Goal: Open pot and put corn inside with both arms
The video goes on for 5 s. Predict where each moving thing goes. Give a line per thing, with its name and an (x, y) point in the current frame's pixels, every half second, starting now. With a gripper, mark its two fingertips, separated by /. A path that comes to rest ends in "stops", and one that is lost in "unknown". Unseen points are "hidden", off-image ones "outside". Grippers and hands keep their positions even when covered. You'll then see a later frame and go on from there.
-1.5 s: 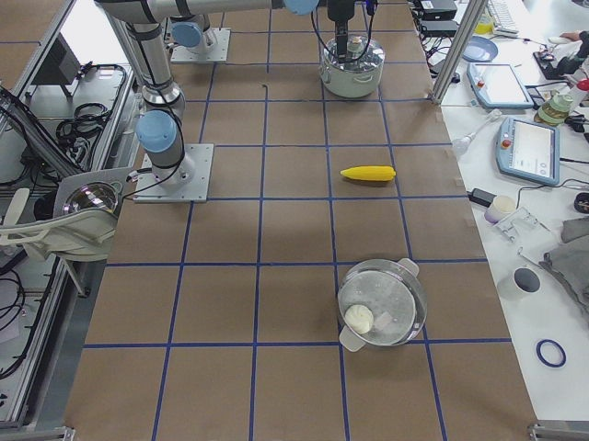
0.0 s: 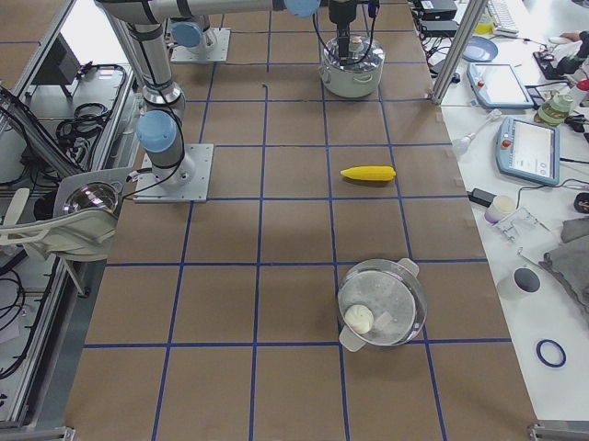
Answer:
glass pot lid: (353, 51) (353, 51) (353, 51) (353, 51) (353, 51) (353, 51) (353, 51) (353, 51) (353, 51) (354, 42) (354, 31)
robot's left gripper: outside outside outside outside outside/(330, 6) (343, 20)/(346, 32) (351, 35)/(354, 47) (352, 40)/(356, 51) (354, 42)/(356, 49) (357, 33)/(359, 40) (357, 18)/(359, 24)
robot's right gripper: (344, 47)/(344, 65) (344, 47)/(344, 65) (344, 48)/(344, 66) (345, 49)/(344, 67) (346, 51)/(345, 69) (347, 52)/(346, 70) (348, 53)/(347, 72) (349, 54)/(348, 72) (349, 54)/(348, 73) (348, 57)/(347, 74) (357, 74)/(356, 92)

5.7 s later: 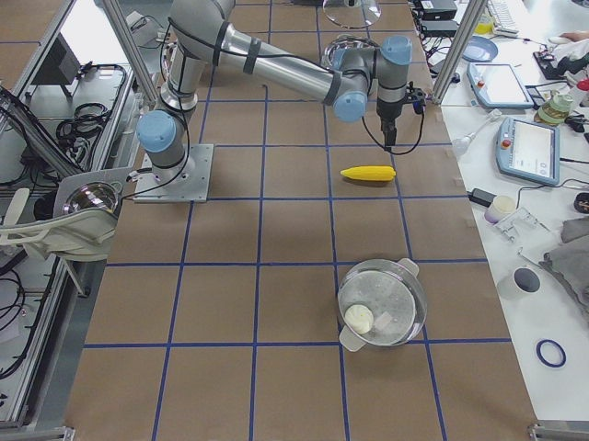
yellow corn cob: (369, 173) (369, 173) (370, 168) (372, 148) (375, 129) (373, 101) (363, 59) (357, 46) (354, 52) (352, 59) (352, 67)
glass pot lid: (352, 12) (341, 17) (332, 21) (328, 24) (324, 27) stops
robot's left gripper: outside/(351, 6) (345, 1)/(344, 7) (331, 14)/(330, 19) (323, 19)/(322, 24) (325, 11)/(324, 20) outside outside outside outside outside outside
robot's right gripper: (384, 130)/(387, 149) (383, 156)/(387, 176) (374, 164)/(377, 182) (373, 170)/(375, 179) (380, 153)/(381, 160) (378, 92)/(379, 98) (366, 51)/(367, 57) (359, 41)/(359, 46) (357, 51)/(357, 56) (356, 51)/(356, 60) (357, 43)/(358, 59)

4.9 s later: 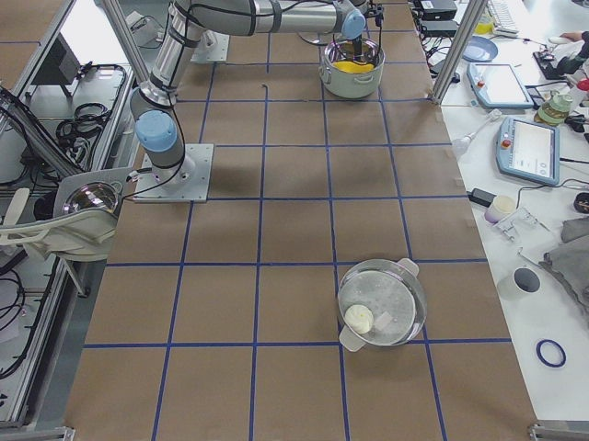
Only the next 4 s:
robot's right gripper: (356, 44)/(358, 60) (360, 32)/(363, 49) (356, 33)/(358, 51) (338, 38)/(341, 56) (329, 41)/(332, 58) stops

